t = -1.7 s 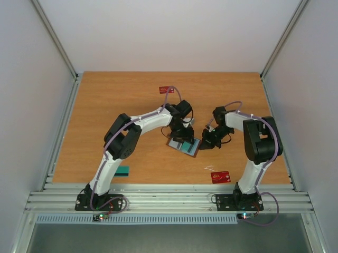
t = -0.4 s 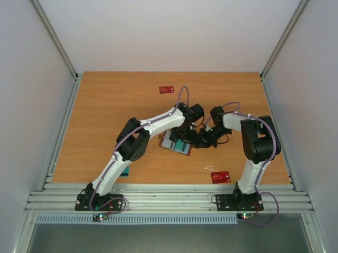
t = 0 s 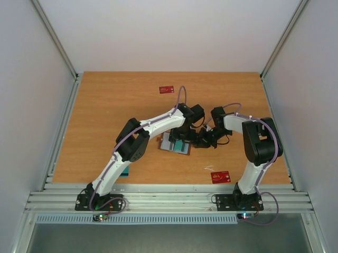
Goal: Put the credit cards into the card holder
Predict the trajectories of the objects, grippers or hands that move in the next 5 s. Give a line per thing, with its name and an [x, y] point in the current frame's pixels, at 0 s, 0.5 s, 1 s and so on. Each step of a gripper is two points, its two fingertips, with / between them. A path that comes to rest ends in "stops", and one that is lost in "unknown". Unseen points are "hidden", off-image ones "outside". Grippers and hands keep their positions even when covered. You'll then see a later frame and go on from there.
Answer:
robot's left gripper: [177, 144]/[195, 147] [169, 134]/[185, 139] [154, 137]/[165, 144] [158, 137]/[164, 141] [160, 144]/[164, 145] [156, 148]/[165, 152] [159, 151]/[166, 155] [160, 149]/[164, 152] [164, 146]/[166, 147] [163, 148]/[165, 149] [163, 148]/[164, 149]
robot's right gripper: [194, 146]/[194, 146] [194, 143]/[195, 143] [198, 142]/[199, 142] [200, 144]/[201, 144] [200, 143]/[201, 144] [199, 142]/[200, 143] [200, 144]/[201, 144] [199, 140]/[200, 141] [193, 142]/[195, 143] [188, 138]/[196, 141] [184, 137]/[190, 139]

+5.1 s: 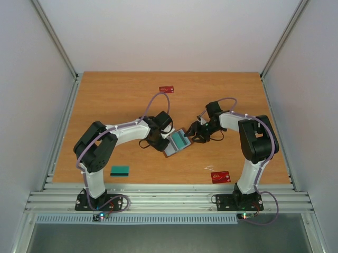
brown leather card holder: [176, 142] [174, 143] [173, 144] [174, 145] [176, 146] [176, 147] [175, 147] stops
robot's left gripper: [163, 148]/[164, 149] [165, 147]/[167, 148] [168, 147]/[169, 148] [169, 148]/[170, 148] [170, 150]/[172, 151] [169, 147]/[170, 148] [168, 146]/[170, 146] [172, 144]/[173, 144] [171, 145]/[172, 146] [171, 135]/[174, 135] [156, 138]/[164, 136]
robot's right gripper: [184, 137]/[190, 139] [175, 139]/[181, 139] [173, 139]/[179, 140] [173, 139]/[177, 140] [176, 145]/[179, 146] [177, 146]/[179, 146] [177, 146]/[180, 147] [181, 147]/[185, 147] [174, 144]/[177, 145] [174, 146]/[176, 147] [178, 150]/[178, 150]

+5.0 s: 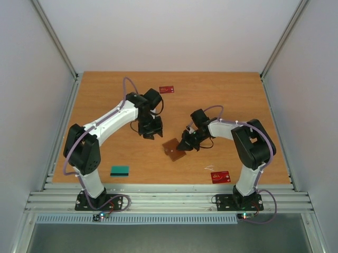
robot's left gripper: [156, 139]/[163, 137] [160, 148]/[163, 147] [167, 143]/[169, 143] [171, 128]/[174, 128] [163, 133]/[169, 134] [162, 140]/[168, 141] [165, 143]/[169, 143] [165, 144]/[168, 144] [167, 144]/[167, 144] [170, 147]/[170, 147] [169, 146]/[169, 146]

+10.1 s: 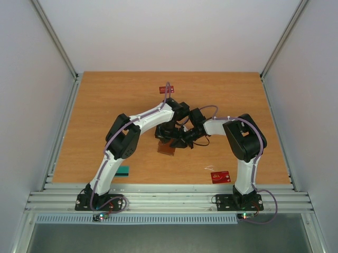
brown leather card holder: [167, 144] [167, 144] [167, 143] [168, 142] [168, 142] [171, 143] [185, 139] [185, 138] [186, 140] stops
robot's left gripper: [165, 144]/[165, 144] [166, 144]/[166, 144] [166, 143]/[166, 143] [167, 142]/[167, 142] [167, 143]/[167, 143] [167, 143]/[171, 144] [178, 138]/[186, 138] [180, 127]/[187, 126] [183, 131]/[186, 131] stops
robot's right gripper: [171, 148]/[172, 148] [172, 146]/[172, 146] [172, 145]/[172, 145] [171, 143]/[172, 144] [181, 141]/[183, 143] [184, 142]/[186, 143] [188, 142]/[190, 143] [189, 140]/[192, 140] [182, 137]/[184, 136] stops

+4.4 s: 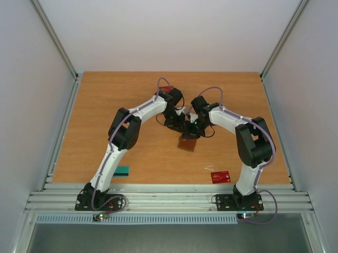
robot's right gripper: [182, 138]/[185, 138] [182, 138]/[185, 137] [185, 139]/[188, 139] [185, 140]/[186, 140] [185, 140]/[185, 140] [186, 139]/[186, 139] [186, 140]/[186, 140] [186, 140]/[186, 140] [187, 141]/[187, 141] [187, 144]/[187, 144] [185, 144]/[185, 144]

